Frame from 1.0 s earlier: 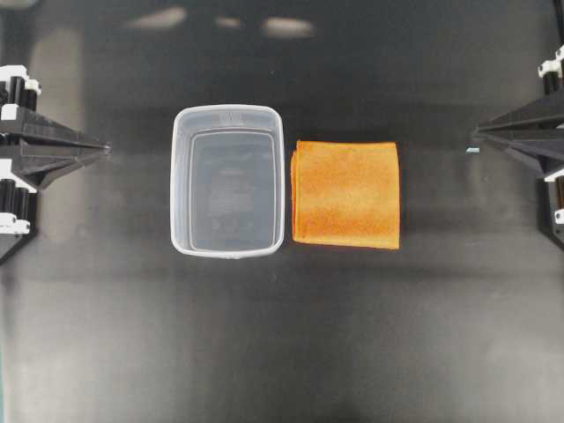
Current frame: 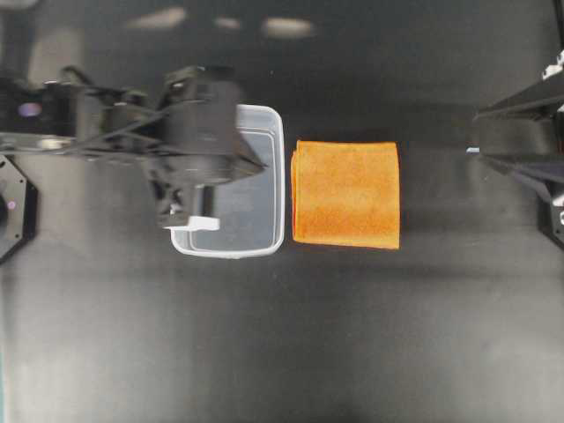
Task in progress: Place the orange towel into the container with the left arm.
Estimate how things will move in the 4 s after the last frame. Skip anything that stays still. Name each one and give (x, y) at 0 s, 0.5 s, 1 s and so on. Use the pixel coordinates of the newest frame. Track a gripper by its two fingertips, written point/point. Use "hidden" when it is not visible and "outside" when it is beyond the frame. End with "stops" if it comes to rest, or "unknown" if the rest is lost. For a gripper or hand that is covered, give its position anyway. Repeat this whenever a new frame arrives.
orange towel: (345, 195) (345, 195) (345, 195) (353, 193) (372, 188) (278, 175) (235, 168) (231, 174) (232, 178)
robot's left gripper: (262, 160)/(262, 168) (338, 136)/(336, 201) (348, 166)/(346, 220) (342, 184)/(341, 218) (364, 186)/(364, 195) (265, 164)/(264, 174) (219, 156)/(219, 166) (221, 157)/(221, 169) (226, 127)/(227, 188)
robot's right gripper: (489, 164)/(482, 109) (503, 170)/(494, 100) (523, 164)/(513, 93) stops

